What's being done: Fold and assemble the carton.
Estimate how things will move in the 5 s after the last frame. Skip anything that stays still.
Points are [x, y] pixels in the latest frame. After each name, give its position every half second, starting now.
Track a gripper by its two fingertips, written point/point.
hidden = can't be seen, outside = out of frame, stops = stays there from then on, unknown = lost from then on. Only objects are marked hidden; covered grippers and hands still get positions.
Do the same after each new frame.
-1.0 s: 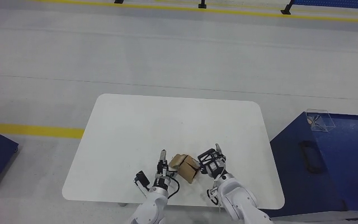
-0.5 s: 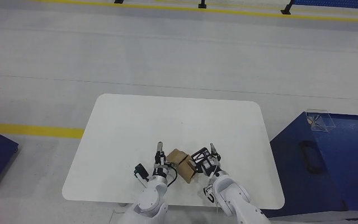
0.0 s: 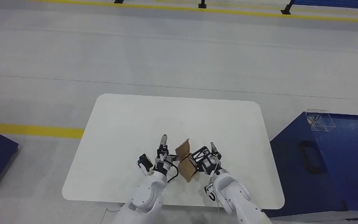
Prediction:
small brown cardboard carton: [187, 164] [195, 166] [196, 166] [196, 166] [196, 166] [198, 165] [200, 165] stops
robot's left gripper: [176, 153]/[165, 135] [180, 161]/[172, 142] [181, 159]/[175, 139] [183, 171]/[179, 150] [184, 170]/[186, 151] [189, 166]/[192, 161] [189, 166]/[193, 160] [189, 167]/[193, 161] [188, 167]/[193, 159] [191, 167]/[197, 160] [191, 167]/[196, 161]
robot's right gripper: [190, 159]/[215, 143] [204, 150]/[232, 138] [214, 168]/[240, 153] [201, 155]/[225, 141] [205, 147]/[232, 136] [206, 150]/[233, 139] [208, 148]/[234, 139] [203, 153]/[230, 142] [214, 148]/[241, 140] [212, 152]/[239, 143] [207, 154]/[233, 143]

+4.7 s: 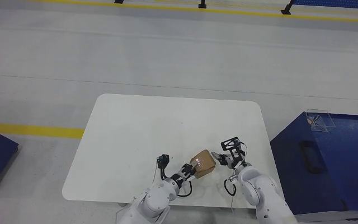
small brown cardboard carton: [203, 164] [203, 164] [202, 164] [202, 164] [202, 164] [202, 164] [200, 164] [199, 163] [201, 163] [194, 165] [194, 165]
robot's left gripper: [191, 167]/[197, 160] [192, 168]/[197, 161] [192, 168]/[197, 162] [192, 168]/[196, 162] [187, 165]/[194, 155] [185, 156]/[207, 166] [185, 155]/[209, 177] [188, 155]/[203, 168] [188, 159]/[199, 160] [174, 161]/[186, 149] [183, 153]/[206, 165]
robot's right gripper: [212, 153]/[238, 143] [207, 155]/[232, 143] [209, 151]/[235, 142] [206, 155]/[231, 143] [209, 150]/[236, 141] [207, 150]/[232, 141] [199, 148]/[222, 138] [214, 148]/[238, 141] [219, 145]/[243, 140] stops

